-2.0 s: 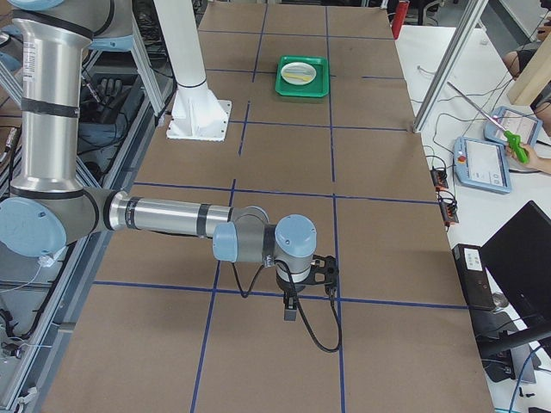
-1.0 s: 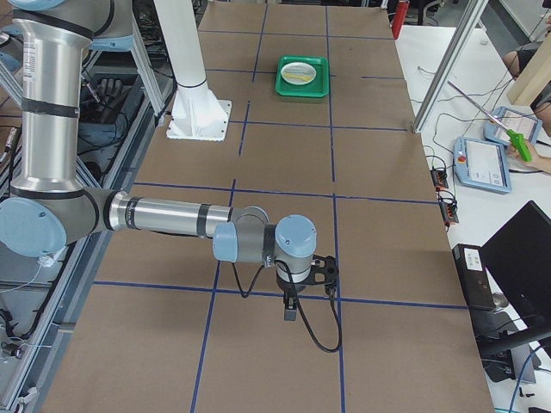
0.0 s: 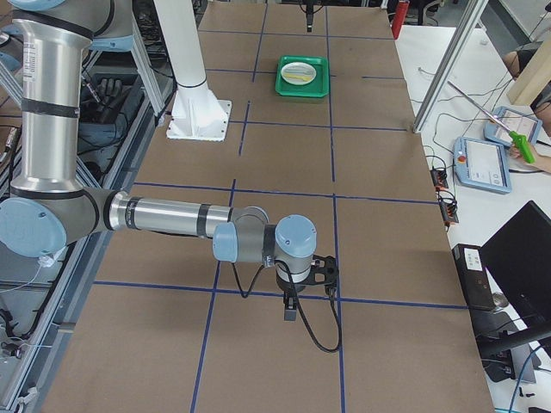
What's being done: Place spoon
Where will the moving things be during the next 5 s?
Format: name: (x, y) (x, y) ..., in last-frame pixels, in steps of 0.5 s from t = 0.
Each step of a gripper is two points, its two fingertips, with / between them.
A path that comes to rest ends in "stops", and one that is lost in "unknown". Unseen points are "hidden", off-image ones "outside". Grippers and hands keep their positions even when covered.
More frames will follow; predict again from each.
right gripper: (309, 32)/(309, 30) (307, 58)/(307, 56) (304, 71)/(304, 68) (301, 75)/(301, 73) (298, 80)/(298, 78) (298, 79)/(298, 77) (297, 78)/(297, 76) (297, 77)/(297, 75) (298, 78)/(298, 76) (300, 79)/(300, 77) (301, 85)/(301, 83)

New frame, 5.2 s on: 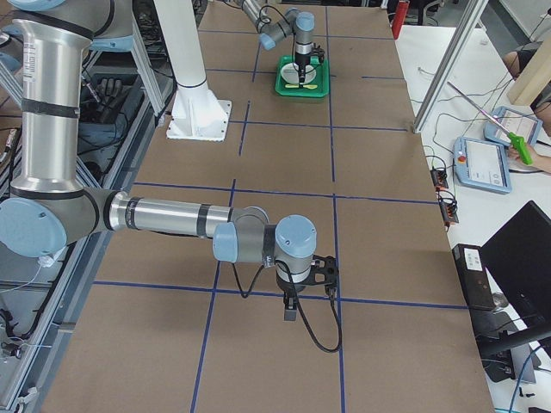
right gripper: (301, 88)/(301, 85) (304, 80)/(304, 78) (307, 73)/(307, 70) (310, 65)/(310, 63) (325, 32)/(325, 30) (334, 10)/(334, 9) outside outside outside outside outside

